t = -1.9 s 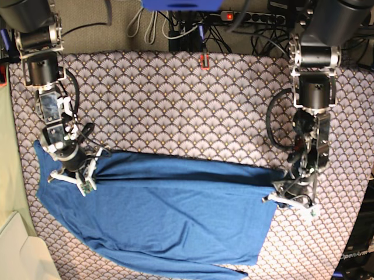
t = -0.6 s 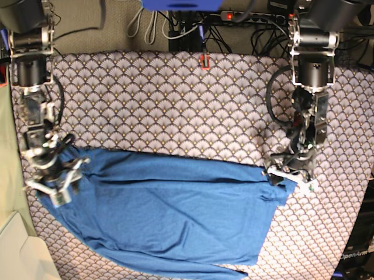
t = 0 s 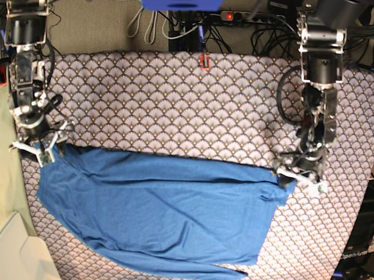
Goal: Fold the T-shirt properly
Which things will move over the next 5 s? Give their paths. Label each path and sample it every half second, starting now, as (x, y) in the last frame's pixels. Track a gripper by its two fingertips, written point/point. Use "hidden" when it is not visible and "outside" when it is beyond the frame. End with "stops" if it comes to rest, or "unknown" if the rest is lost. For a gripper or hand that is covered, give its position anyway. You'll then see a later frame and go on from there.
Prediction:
robot's left gripper: (298, 179)/(279, 186) (292, 172)/(264, 178) (290, 178)/(264, 186) (282, 182)/(255, 189) (274, 183)/(263, 186) (269, 183)/(267, 184) stops
robot's right gripper: (63, 155)/(44, 162) (50, 147)/(31, 152) (50, 147)/(31, 152) (42, 148)/(23, 152) (40, 140)/(22, 144) (51, 138)/(32, 142) (56, 140)/(37, 144) (48, 144)/(33, 146) (51, 142)/(37, 146) (54, 146)/(42, 150) (43, 146)/(40, 147)

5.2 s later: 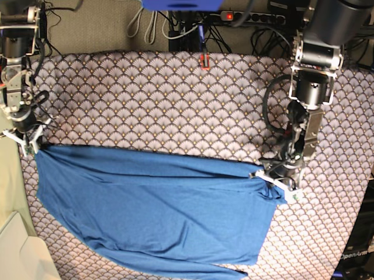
blue long-sleeved T-shirt: (160, 208) (159, 195) (158, 183) (159, 171) (160, 160) (161, 150) (161, 145) stops
robot's left gripper: (269, 181)/(267, 182) (271, 169)/(269, 170) (282, 155)/(279, 155) (286, 135)/(284, 135) (302, 121)/(299, 122) (298, 103)/(296, 104) (299, 101)/(297, 101) (299, 95)/(296, 96) (299, 92)/(296, 92) (298, 96)/(296, 96) (298, 98)/(295, 98)
robot's right gripper: (41, 145)/(39, 146) (43, 132)/(41, 133) (35, 117)/(33, 118) (38, 102)/(36, 102) (39, 89)/(36, 90) (42, 75)/(40, 76) (43, 75)/(40, 76) (41, 74)/(39, 75) (43, 71)/(41, 71) (38, 78)/(36, 78) (44, 78)/(27, 82)

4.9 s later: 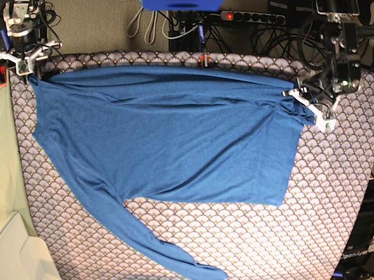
robot's left gripper: (298, 98)/(296, 98) (298, 100)/(295, 101) (299, 100)/(294, 101) (295, 100)/(288, 102) (296, 96)/(289, 98) (300, 94)/(293, 94) (305, 93)/(289, 95) (329, 110)/(313, 113) (327, 144)/(311, 149) (311, 195)/(296, 200) (308, 203)/(293, 206)
robot's right gripper: (42, 79)/(28, 82) (47, 77)/(25, 82) (48, 77)/(25, 82) (48, 77)/(24, 82) (48, 77)/(24, 82) (48, 77)/(24, 82) (47, 79)/(23, 84) (37, 98)/(12, 103) (37, 135)/(7, 139) (59, 174)/(30, 180) (75, 190)/(49, 196)

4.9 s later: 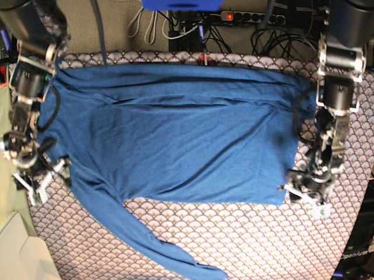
robot's left gripper: (304, 199)/(289, 202) (279, 200)/(263, 201) (284, 205)/(268, 207) (285, 199)/(270, 201) (288, 193)/(272, 195) (281, 193)/(270, 194) (279, 192)/(277, 192) stops
robot's right gripper: (71, 184)/(45, 191) (69, 194)/(43, 196) (71, 189)/(44, 191) (69, 189)/(43, 191) (69, 189)/(43, 191) (71, 183)/(46, 185) (80, 174)/(55, 175) (81, 175)/(56, 175) (81, 175)/(56, 175) (78, 175)/(66, 176) (71, 176)/(70, 176)

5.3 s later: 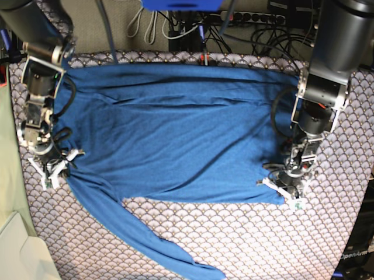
blue long-sleeved T-shirt: (162, 143) (163, 142) (163, 139) (164, 136) (164, 131) (163, 126) (163, 123) stops
robot's left gripper: (278, 192)/(277, 193) (275, 193)/(274, 193) (272, 189)/(271, 190) (281, 188)/(280, 188) (291, 180)/(290, 180) (302, 167)/(301, 167) (302, 142)/(300, 142) (301, 138)/(299, 138) (304, 131)/(293, 132) (309, 127)/(297, 128) (318, 136)/(306, 138)
robot's right gripper: (69, 175)/(68, 175) (67, 173)/(66, 173) (60, 170)/(59, 170) (59, 165)/(58, 165) (58, 151)/(57, 151) (55, 137)/(54, 137) (61, 123)/(60, 123) (57, 118)/(56, 118) (61, 109)/(55, 111) (47, 113)/(34, 116) (58, 143)/(38, 147)

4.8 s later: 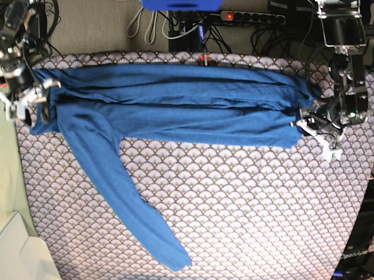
robot's left gripper: (309, 127)/(297, 129) (330, 153)/(319, 156) (350, 145)/(340, 151) (352, 151)/(340, 156) (350, 143)/(339, 148) (358, 134)/(347, 140) stops
robot's right gripper: (51, 121)/(35, 125) (79, 181)/(59, 186) (106, 207)/(88, 209) (109, 198)/(92, 198) (118, 196)/(100, 197) (114, 197)/(96, 198) (111, 192)/(97, 192) (103, 191)/(102, 191) (109, 194)/(108, 195) (117, 184)/(116, 184) (137, 150)/(136, 150)

